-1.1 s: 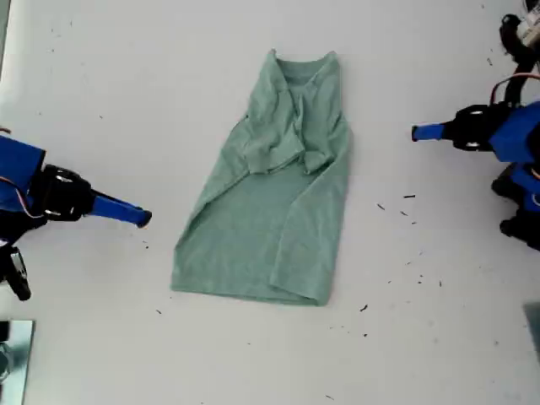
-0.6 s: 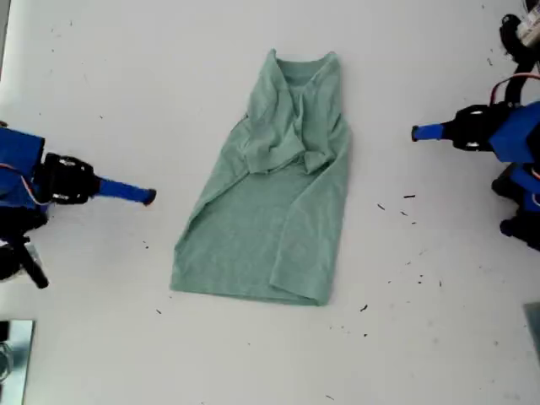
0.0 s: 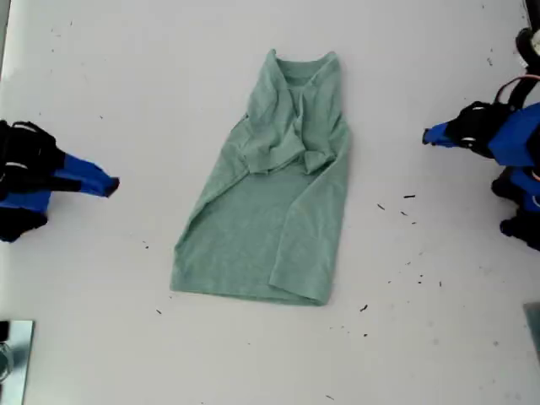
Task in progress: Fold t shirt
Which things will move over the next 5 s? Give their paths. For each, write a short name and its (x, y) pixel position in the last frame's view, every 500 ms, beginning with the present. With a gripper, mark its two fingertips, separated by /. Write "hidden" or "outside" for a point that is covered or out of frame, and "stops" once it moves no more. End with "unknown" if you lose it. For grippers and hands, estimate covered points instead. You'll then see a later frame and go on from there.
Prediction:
green t-shirt: (273, 197) (273, 197) (273, 197) (265, 198) (276, 189) stops
robot's left gripper: (126, 192)/(126, 192) (139, 241)/(111, 236) (175, 257)/(149, 250) (175, 260)/(174, 260) (248, 257)/(248, 256) (259, 266)/(236, 251) (166, 221)/(149, 218) (142, 214)/(127, 216) (177, 230)/(152, 225) (210, 253)/(186, 243) (244, 283)/(238, 280)
robot's right gripper: (434, 139)/(430, 137) (431, 143)/(428, 142) (429, 145)/(426, 144) (429, 145)/(426, 144) (429, 145)/(426, 144) (428, 146)/(426, 145) (428, 146)/(425, 145) (422, 161)/(414, 159) (343, 215)/(305, 220) (306, 268)/(271, 280) (300, 288)/(284, 294)

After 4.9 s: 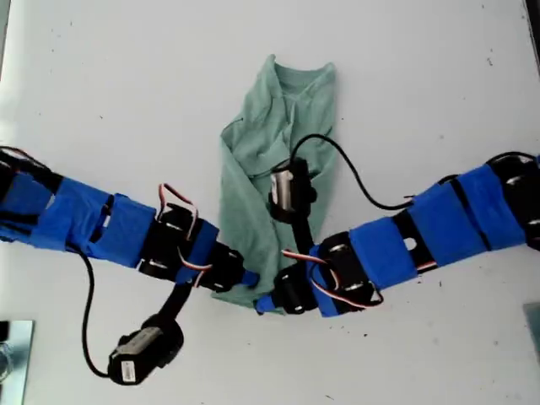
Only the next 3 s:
green t-shirt: (276, 186) (275, 187) (273, 193) (279, 160) (274, 138) stops
robot's left gripper: (235, 279)/(218, 270) (251, 287)/(250, 286) (260, 313)/(259, 312) (268, 153)/(267, 152) (231, 86)/(203, 89) (162, 84)/(141, 91) (148, 204)/(139, 208)
robot's right gripper: (296, 289)/(268, 300) (294, 288)/(293, 289) (304, 296)/(303, 297) (293, 126)/(291, 127) (350, 47)/(301, 38) (449, 56)/(412, 43) (427, 147)/(408, 139)

